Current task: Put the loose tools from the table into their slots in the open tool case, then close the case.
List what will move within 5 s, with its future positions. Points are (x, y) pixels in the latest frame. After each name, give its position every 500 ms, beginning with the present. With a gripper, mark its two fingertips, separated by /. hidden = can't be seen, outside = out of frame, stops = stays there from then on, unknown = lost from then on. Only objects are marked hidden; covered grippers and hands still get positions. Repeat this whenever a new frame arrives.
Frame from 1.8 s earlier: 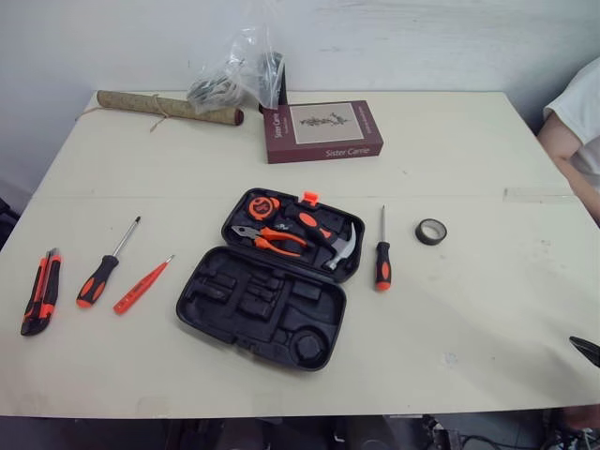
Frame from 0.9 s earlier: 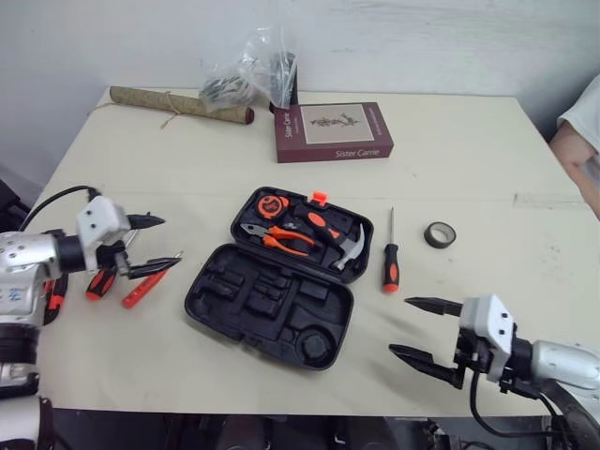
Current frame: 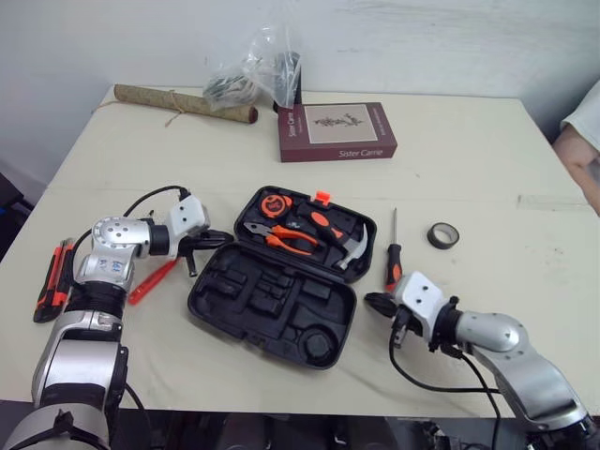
black plastic tool case: (284, 277) (278, 281) (278, 283) (277, 286) (273, 289) (271, 290) (271, 290) (272, 290) (276, 288) stops
black and orange Phillips screwdriver: hidden (108, 263) (108, 263) (113, 262) (113, 263) (109, 265) (110, 264) (114, 261) (212, 273) (247, 287) (250, 285)
black and orange utility knife: (55, 281) (46, 289) (46, 289) (50, 286) (50, 287) (46, 290) (47, 289) (48, 289) (55, 283) stops
left gripper: (233, 236)/(233, 240) (229, 256)/(229, 261) (221, 268)/(221, 272) outside outside (31, 267)/(72, 283) (66, 267)/(104, 281) (98, 270)/(120, 279) (199, 273)/(198, 294) (239, 278)/(234, 299) (244, 276)/(239, 296)
right gripper: (364, 299)/(366, 294) (346, 280)/(347, 277) (341, 274)/(342, 270) (426, 296)/(444, 275) (504, 323)/(537, 290) (473, 302)/(505, 263) (405, 291)/(428, 239) (383, 308)/(402, 250) (409, 321)/(419, 258) (414, 332)/(418, 269) (410, 336)/(414, 273)

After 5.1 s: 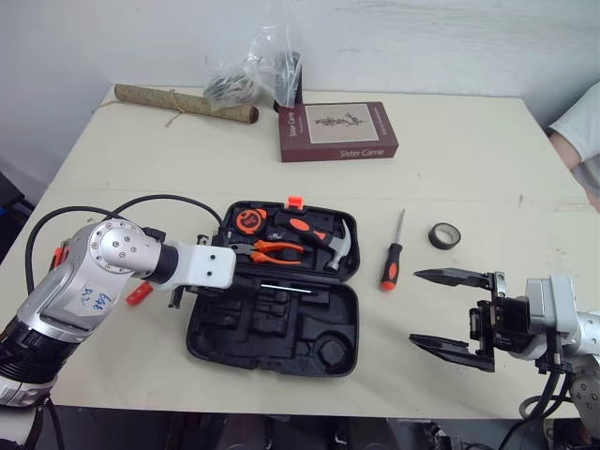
black and orange flathead screwdriver: (394, 256) (394, 256) (396, 257) (394, 257) (394, 257) (394, 258) (395, 259) (393, 258) (391, 258) (382, 256) (372, 253)
left gripper: (244, 276)/(239, 295) (246, 277)/(242, 296) (244, 269)/(244, 276) (261, 279)/(261, 284) (211, 277)/(222, 287) (117, 267)/(147, 287) outside outside (186, 242)/(205, 286) (236, 262)/(247, 315) (240, 262)/(252, 315)
right gripper: (409, 337)/(413, 273) (398, 329)/(404, 267) (388, 320)/(396, 259) (387, 324)/(395, 264) (419, 332)/(434, 280) (472, 342)/(499, 302) (530, 365)/(570, 340) (472, 316)/(511, 299) (401, 268)/(434, 257) (378, 269)/(400, 262) (372, 269)/(389, 257)

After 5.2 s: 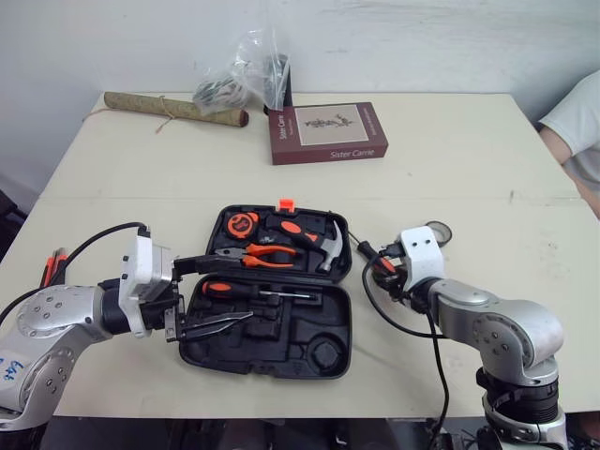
black and orange flathead screwdriver: (368, 251) (365, 222) (327, 268) (299, 308) (297, 309) (297, 309) (297, 309) (296, 310) (295, 310) (291, 311) (288, 311)
orange voltage tester pen: (146, 287) (146, 287) (146, 286) (146, 286) (147, 285) (147, 285) (147, 285) (147, 286) (147, 286) (140, 289) (134, 292)
black and orange utility knife: (47, 292) (46, 292) (45, 291) (45, 291) (46, 290) (46, 289) (47, 289) (47, 290) (48, 291) (40, 295) (32, 300)
left gripper: (241, 261)/(253, 313) (229, 269)/(237, 327) (202, 291)/(208, 350) (184, 305)/(190, 364) (185, 304)/(192, 362) (185, 300)/(194, 358) (184, 297)/(196, 353) (184, 295)/(197, 348) (184, 292)/(198, 344) outside outside
right gripper: (371, 267)/(386, 252) (374, 246)/(389, 232) (346, 287)/(354, 269) (322, 322)/(325, 299) (318, 333)/(323, 293) (307, 326)/(307, 290) (296, 315)/(294, 295) (290, 314)/(289, 301) (284, 312)/(285, 307) (380, 306)/(393, 289) (477, 300)/(501, 271)

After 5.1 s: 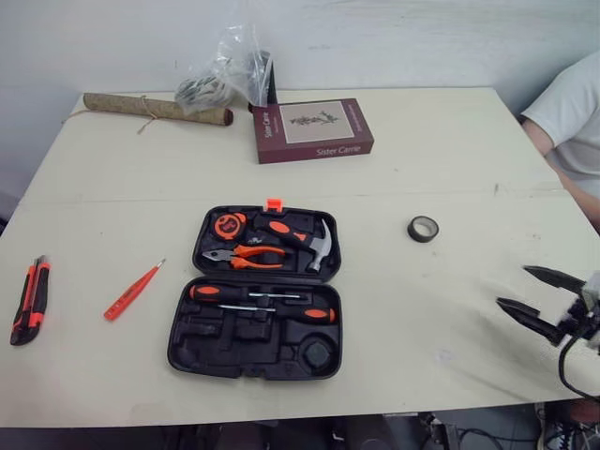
black plastic tool case: (260, 293) (263, 292) (266, 292) (268, 292) (268, 292) (267, 292) (271, 291) stops
black and orange Phillips screwdriver: (238, 294) (241, 293) (245, 292) (247, 292) (246, 292) (246, 292) (249, 291) stops
black and orange flathead screwdriver: (287, 311) (290, 311) (293, 310) (296, 310) (295, 310) (294, 310) (298, 310) stops
orange voltage tester pen: (132, 292) (137, 289) (143, 288) (158, 279) (196, 286) (230, 318) (234, 316) (237, 313) stops
black and orange utility knife: (31, 301) (36, 296) (41, 293) (46, 292) (47, 291) hidden (50, 290) stops
left gripper: outside (129, 280)/(157, 303) (138, 282)/(157, 297) (157, 273)/(167, 285) (196, 278)/(197, 296) (230, 307)/(225, 327) (234, 304)/(230, 324) (237, 303)/(232, 322) (241, 303)/(236, 327) (244, 299)/(241, 322) (244, 302)/(243, 306)
right gripper: (496, 299)/(522, 267) (416, 320)/(428, 265) (388, 328)/(395, 265) (398, 334)/(405, 273) (410, 353)/(413, 292) (408, 363)/(406, 299) (396, 360)/(395, 294) (396, 359)/(394, 294) (395, 360)/(392, 296) stops

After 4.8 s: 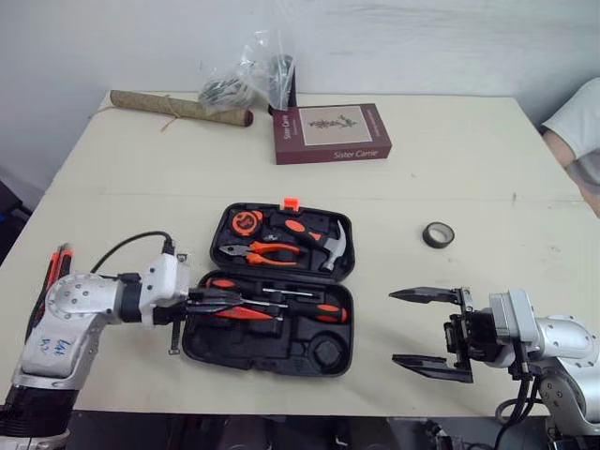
black and orange utility knife: (52, 287) (53, 287) (53, 291) (50, 292) (47, 294) (42, 296) (44, 295) (59, 287) (177, 275) (218, 291) (233, 316)
left gripper: (242, 297)/(242, 302) (247, 308)/(246, 313) (190, 292)/(202, 306) (105, 272)/(135, 301) outside (40, 287)/(42, 292) (65, 284)/(76, 288) (55, 286)/(78, 286) (172, 270)/(181, 297) (217, 276)/(220, 317) (235, 288)/(235, 337)
right gripper: (392, 357)/(388, 294) (393, 355)/(391, 295) (417, 342)/(422, 287) (468, 323)/(487, 279) (479, 321)/(501, 281) (396, 315)/(405, 257) (382, 329)/(387, 266) (389, 334)/(397, 272) (410, 358)/(407, 293) (407, 365)/(403, 299) (398, 367)/(395, 300)

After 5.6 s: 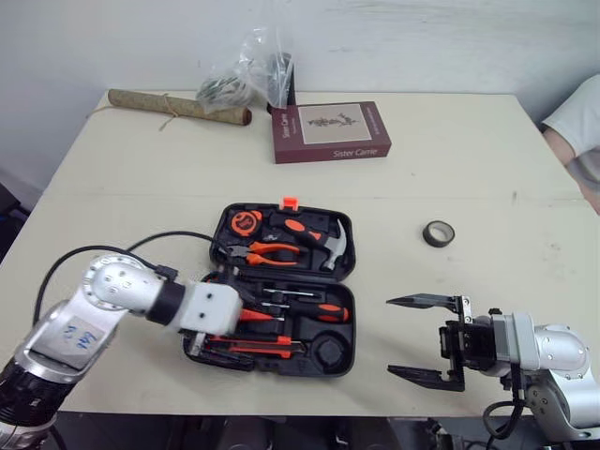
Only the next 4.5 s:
left gripper: (257, 303)/(254, 362) (262, 322)/(260, 354) (266, 342)/(265, 347) (271, 334)/(270, 339) (272, 332)/(271, 336) (230, 324)/(237, 332) (62, 275)/(103, 298) (100, 248)/(138, 276) (191, 234)/(218, 272) (264, 223)/(281, 269)
right gripper: (387, 368)/(385, 301) (383, 360)/(384, 294) (380, 351)/(382, 288) (379, 346)/(382, 284) (388, 336)/(395, 279) (434, 327)/(450, 280) (562, 329)/(596, 304) (530, 295)/(571, 270) (472, 273)/(498, 239) (427, 256)/(441, 214)

